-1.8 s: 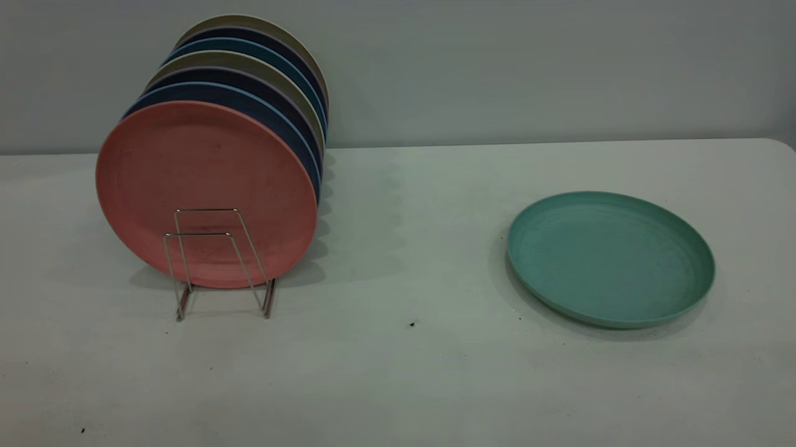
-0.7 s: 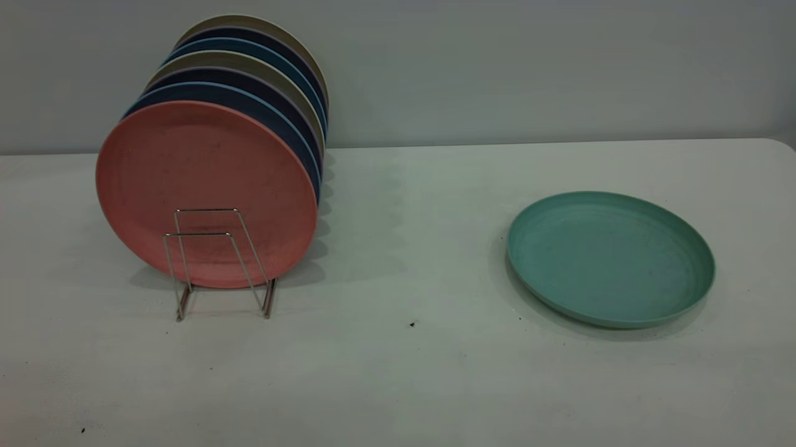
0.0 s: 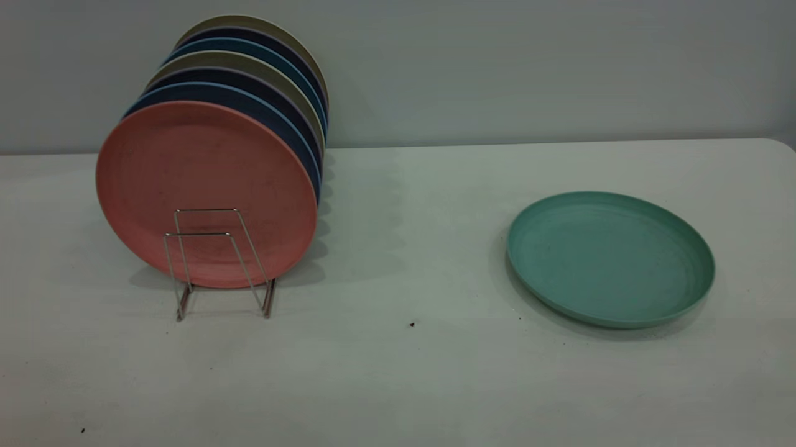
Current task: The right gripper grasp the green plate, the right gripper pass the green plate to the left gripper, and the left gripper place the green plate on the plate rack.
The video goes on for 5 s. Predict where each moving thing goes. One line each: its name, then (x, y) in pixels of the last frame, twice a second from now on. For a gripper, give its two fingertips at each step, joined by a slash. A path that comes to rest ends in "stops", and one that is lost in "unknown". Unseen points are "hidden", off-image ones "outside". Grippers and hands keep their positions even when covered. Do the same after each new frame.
green plate: (611, 260) (611, 260) (611, 260) (611, 260) (607, 259) (602, 258) (575, 258) (514, 251) (464, 242) (446, 240) (386, 174)
robot's left gripper: outside outside outside (172, 58)/(217, 47) (335, 165)/(383, 160) (347, 162)/(395, 157) (345, 161)/(394, 157) (356, 197)/(404, 188) (363, 204)/(406, 193) (388, 206)/(396, 203) (353, 147)/(360, 146)
robot's right gripper: outside outside (741, 178)/outside (689, 218)/(741, 228) (700, 246)/(740, 274) (678, 272)/(709, 296) (667, 282)/(669, 283) (581, 274)/(581, 275) (544, 254)/(545, 255) (529, 252)/(531, 254) (606, 18)/(622, 58)

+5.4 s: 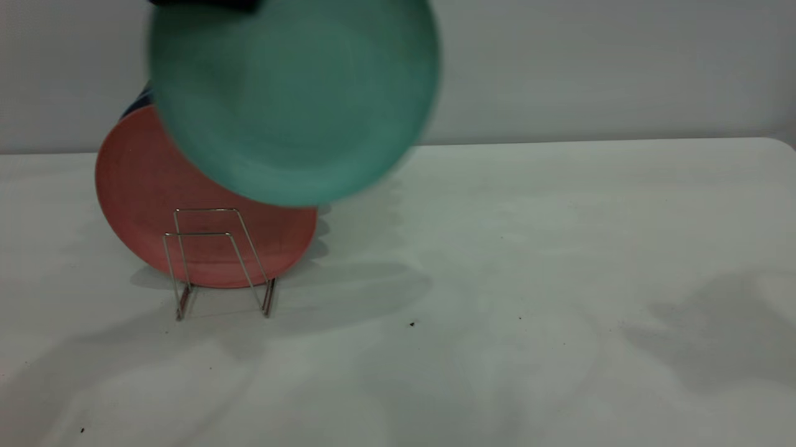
green plate: (295, 71) (137, 68) (135, 84) (133, 101) (135, 114) (142, 132) (156, 170) (174, 204) (188, 215) stops
robot's left gripper: outside outside outside (133, 24)/(129, 35) (145, 33)/(142, 43) (156, 63)/(153, 72) (163, 79)/(159, 92) (166, 75)/(157, 104) outside outside outside

